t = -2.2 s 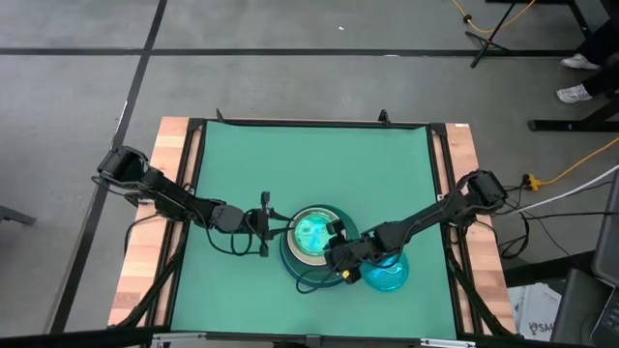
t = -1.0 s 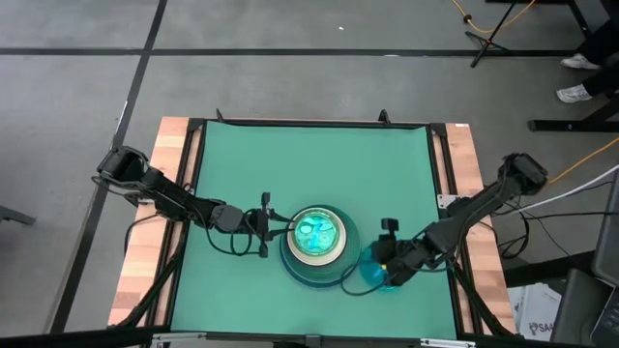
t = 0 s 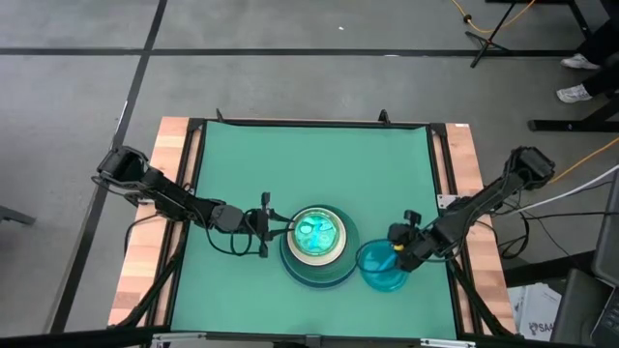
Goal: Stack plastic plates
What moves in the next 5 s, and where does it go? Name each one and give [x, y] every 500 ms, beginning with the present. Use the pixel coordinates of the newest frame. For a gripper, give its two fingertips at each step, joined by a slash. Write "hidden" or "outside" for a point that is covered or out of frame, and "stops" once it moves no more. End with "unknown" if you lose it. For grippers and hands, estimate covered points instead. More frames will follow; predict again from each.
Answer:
translucent blue plastic plate: [384, 267] [384, 267] [384, 267] [385, 270] [383, 275] [373, 274] [355, 258] [332, 239] [320, 233] stops
robot's right gripper: [390, 245]/[392, 238] [390, 247]/[392, 241] [389, 248]/[390, 243] [390, 246]/[390, 246] [387, 251]/[387, 251] [380, 251]/[380, 251] [364, 234]/[364, 234] [349, 216]/[349, 216] [338, 211]/[338, 211] [333, 213]/[334, 213] [332, 217]/[333, 217]

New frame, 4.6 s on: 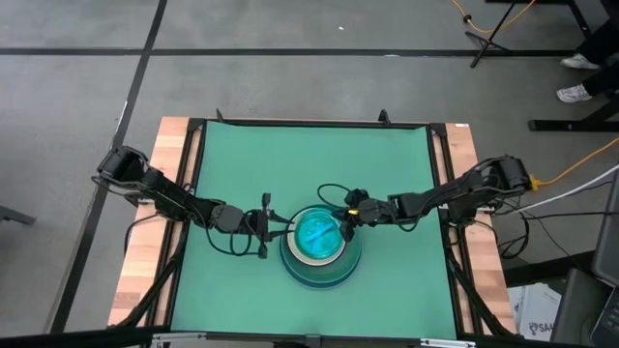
robot's left gripper: [295, 224]/[294, 230] [295, 224]/[294, 230] [295, 224]/[294, 231] [296, 219]/[296, 226] [293, 200]/[293, 206] [283, 194]/[283, 200] [269, 191]/[269, 197] [258, 189]/[258, 194] [252, 186]/[253, 191] stops
robot's right gripper: [333, 213]/[333, 213] [333, 217]/[333, 217] [333, 219]/[335, 215] [348, 212]/[350, 206] [357, 212]/[358, 206] [370, 207]/[371, 201] [385, 199]/[385, 193] [395, 195]/[395, 189] [399, 194]/[399, 188] [392, 198]/[393, 192] [388, 202]/[388, 196]

